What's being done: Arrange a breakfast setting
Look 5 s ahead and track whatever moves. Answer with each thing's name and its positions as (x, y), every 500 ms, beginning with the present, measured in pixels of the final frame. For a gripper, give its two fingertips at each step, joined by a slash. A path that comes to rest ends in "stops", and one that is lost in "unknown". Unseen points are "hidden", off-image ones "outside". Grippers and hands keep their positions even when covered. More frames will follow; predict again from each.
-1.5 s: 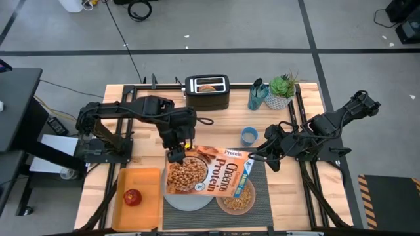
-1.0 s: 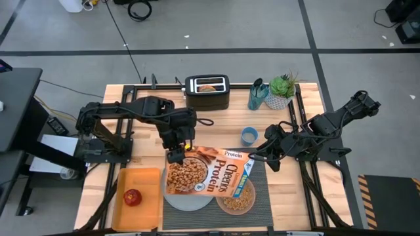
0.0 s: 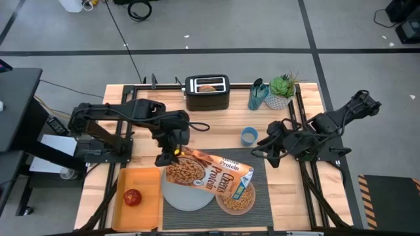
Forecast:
orange Cheerios cereal box: (209, 173) (210, 172) (212, 170) (216, 167) (222, 162) (225, 149) (225, 122) (222, 100) (221, 93) stops
robot's left gripper: (180, 154)/(178, 161) (179, 156)/(177, 163) (183, 156)/(180, 163) (187, 158)/(184, 164) (191, 152)/(187, 158) (193, 148)/(189, 154) (193, 129)/(190, 135) (189, 112)/(187, 118) stops
robot's right gripper: (256, 148)/(257, 144) (260, 129)/(262, 125) (272, 115)/(272, 112) (273, 112)/(274, 109) (273, 112)/(274, 108) (263, 128)/(264, 124) (257, 130)/(258, 126) (251, 120)/(252, 113) (245, 119)/(246, 106) (229, 116)/(231, 105) (229, 113)/(230, 110)

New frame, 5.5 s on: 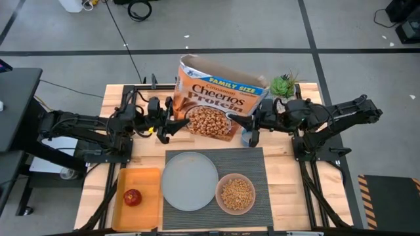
orange Cheerios cereal box: (219, 98) (215, 105) (211, 112) (207, 119) (192, 108) (166, 97) (146, 89) (132, 84) (130, 84) (133, 84) (143, 88)
robot's left gripper: (191, 110)/(190, 120) (182, 108)/(181, 119) (185, 104)/(185, 115) (189, 110)/(189, 112) (175, 103)/(175, 103) (151, 95)/(151, 96) (137, 94)/(138, 94) (126, 94)/(126, 94) (126, 96)/(126, 96) (133, 96)/(133, 96) (138, 98)/(138, 98)
robot's right gripper: (229, 114)/(230, 110) (228, 119)/(229, 115) (227, 128)/(227, 125) (224, 131)/(225, 127) (236, 117)/(238, 107) (244, 111)/(250, 100) stops

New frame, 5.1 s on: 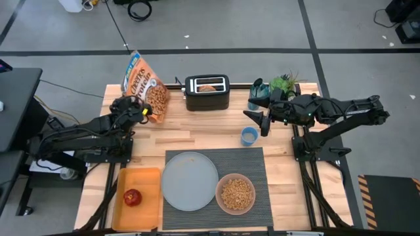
orange Cheerios cereal box: (146, 89) (136, 85) (134, 84) (137, 87) stops
robot's left gripper: (137, 98)/(137, 98) (130, 96)/(130, 96) (136, 96)/(136, 96) (134, 98)/(135, 98) (137, 101)/(143, 102) (127, 86)/(140, 88) (131, 61)/(143, 70) (169, 81)/(173, 90) (169, 84)/(172, 91) (168, 80)/(172, 88) (167, 80)/(171, 87)
robot's right gripper: (243, 111)/(248, 101) (243, 111)/(248, 101) (243, 111)/(248, 101) (243, 111)/(248, 101) (243, 111)/(248, 101) (243, 111)/(248, 101) (242, 112)/(246, 101) (222, 105)/(227, 96) (213, 96)/(217, 88) (204, 89)/(207, 82) (204, 88)/(206, 82)

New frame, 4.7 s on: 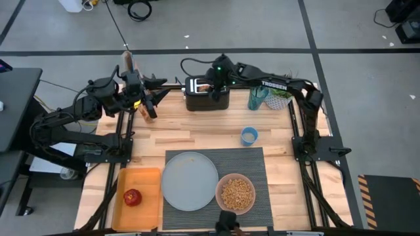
bagel half: (207, 90) (207, 90) (207, 90) (206, 89) (206, 88) (207, 84) (204, 95) (201, 126) (203, 162) (203, 181) (205, 187)
robot's right gripper: (204, 91)/(206, 85) (205, 89)/(206, 84) (206, 90)/(206, 88) (205, 90)/(205, 89) (206, 84)/(206, 84) (207, 80)/(207, 79) (205, 84)/(205, 83) (201, 118)/(201, 117) (205, 158)/(205, 157) (200, 173)/(200, 173) (204, 177)/(204, 177)

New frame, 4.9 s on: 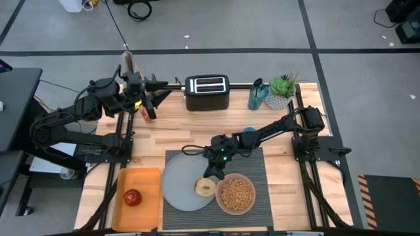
robot's left gripper: (169, 83)/(172, 89) (168, 83)/(172, 90) (150, 148)/(149, 153) (137, 174)/(135, 181) (137, 186)/(134, 193) (130, 190)/(127, 197) (130, 192)/(127, 199) (131, 192)/(128, 199) (130, 195)/(129, 198) (129, 195)/(129, 196) (125, 199)/(125, 200)
robot's right gripper: (204, 179)/(204, 178) (204, 176)/(204, 173) (203, 153)/(204, 150) (218, 113)/(220, 110) (222, 110)/(224, 106) stops

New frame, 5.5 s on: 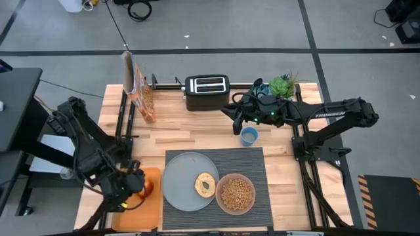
red apple: (144, 189) (141, 193) (139, 195) (138, 197) (137, 197) (138, 197) (138, 201) stops
robot's left gripper: (138, 192)/(138, 192) (135, 183)/(140, 189) (133, 186)/(144, 192) (132, 183)/(143, 187) (129, 183)/(139, 184) (129, 184)/(135, 187) (129, 191)/(134, 193) (135, 190)/(140, 190) (136, 188)/(141, 189) (138, 190)/(143, 191) (141, 193)/(142, 193)

